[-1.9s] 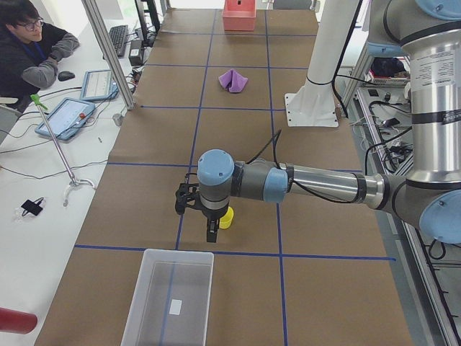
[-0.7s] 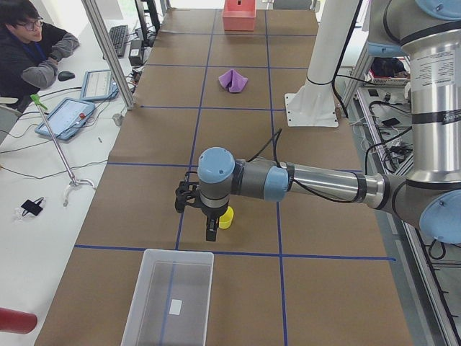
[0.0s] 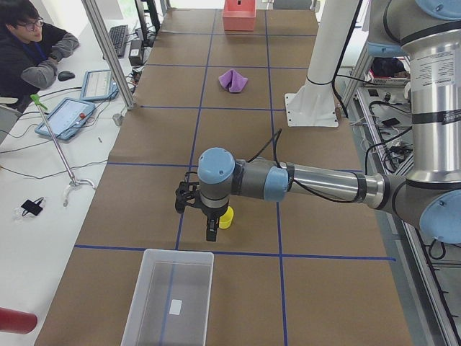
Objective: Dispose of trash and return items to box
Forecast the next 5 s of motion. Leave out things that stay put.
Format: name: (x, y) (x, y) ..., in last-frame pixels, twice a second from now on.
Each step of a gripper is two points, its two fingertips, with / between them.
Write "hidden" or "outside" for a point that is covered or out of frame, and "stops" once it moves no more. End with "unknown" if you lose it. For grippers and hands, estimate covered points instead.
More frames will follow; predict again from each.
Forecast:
yellow cup: (223, 216) (223, 216) (223, 216) (223, 216) (223, 216) (223, 216) (223, 216) (223, 216) (220, 214) (213, 212) (190, 223)
robot's left gripper: (211, 237)/(215, 212) (201, 230)/(207, 205) (185, 217)/(195, 194) (187, 214)/(198, 193) (193, 229)/(204, 209) (201, 229)/(212, 210) (212, 233)/(221, 217) (216, 228)/(219, 223) (218, 222)/(219, 222) (209, 217)/(209, 217) (183, 226)/(183, 226)
robot's right gripper: (237, 12)/(235, 6) (235, 11)/(233, 6) (231, 11)/(228, 5) (225, 20)/(223, 14) stops

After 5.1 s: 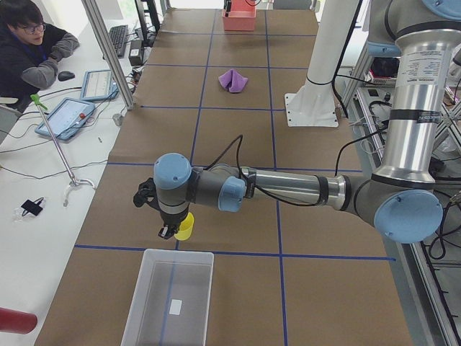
yellow cup: (183, 226) (176, 265) (182, 306) (187, 322) (191, 328) (188, 331) (185, 334) stops
robot's left gripper: (174, 233)/(175, 233) (159, 275)/(159, 275) (169, 319)/(169, 318) (183, 335)/(183, 335) (181, 337)/(181, 337) (171, 341)/(180, 328) (138, 315)/(157, 287) (146, 257)/(157, 229) (196, 204)/(202, 183) (217, 193)/(224, 175) (229, 189)/(234, 178)

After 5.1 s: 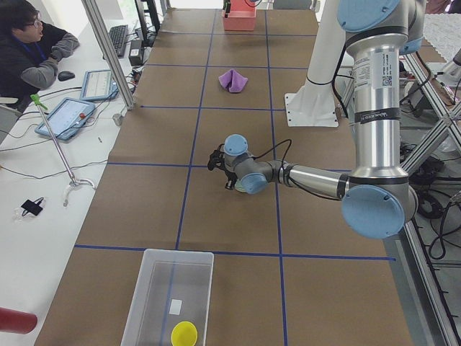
pale green bowl: (244, 179) (237, 175) (225, 184) (197, 223) (174, 260) (169, 288) (172, 295) stops
robot's left gripper: (231, 188)/(234, 181) (232, 183)/(232, 183) (213, 186)/(213, 186) (185, 223)/(186, 223) (161, 277)/(161, 277) (160, 305)/(160, 304) (165, 307)/(166, 306) (151, 304)/(164, 284) (127, 276)/(143, 248) (127, 267)/(143, 239) (126, 266)/(143, 238)
robot's right gripper: (224, 24)/(222, 17) (224, 24)/(222, 17) (223, 24)/(222, 18) (220, 29)/(219, 23) (218, 37)/(217, 31) (217, 44)/(216, 38) (217, 45)/(217, 40) (218, 48)/(218, 42) (223, 56)/(223, 50) (235, 68)/(236, 61) (238, 75)/(238, 67)

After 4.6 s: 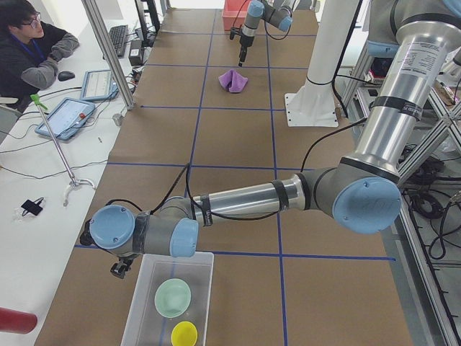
purple cloth: (233, 81) (233, 81) (233, 81) (233, 81) (233, 81) (233, 81) (233, 81) (230, 76) (223, 64) (220, 46) (223, 22)
robot's right gripper: (237, 69)/(237, 62) (238, 76)/(238, 68) (237, 78)/(237, 72) (234, 75)/(234, 75) (229, 73)/(230, 68) (227, 77)/(229, 68) (228, 79)/(229, 72) (227, 72)/(227, 72) (221, 59)/(221, 59) (212, 37)/(212, 37) (217, 14)/(217, 14)

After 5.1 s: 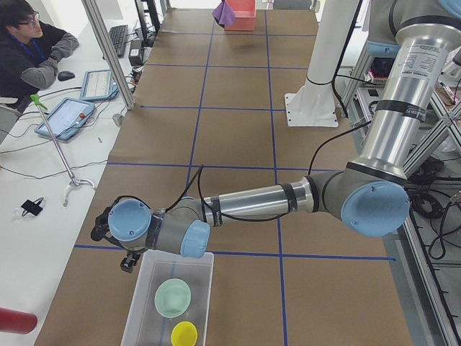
purple cloth: (223, 14) (229, 14) (235, 14) (241, 14) stops
robot's left gripper: (134, 262)/(148, 235) (137, 262)/(151, 235) (137, 262)/(151, 235) (137, 262)/(151, 235) (134, 252)/(146, 225) (161, 257)/(169, 232) (206, 254)/(210, 229) (215, 248)/(219, 223) (214, 248)/(217, 222) (213, 245)/(217, 220) (214, 244)/(218, 219)
robot's right gripper: (220, 8)/(220, 8) outside outside outside (228, 3)/outside (224, 18)/(224, 12) (229, 22)/(228, 16) (230, 21)/(229, 15) (232, 21)/(231, 15) stops

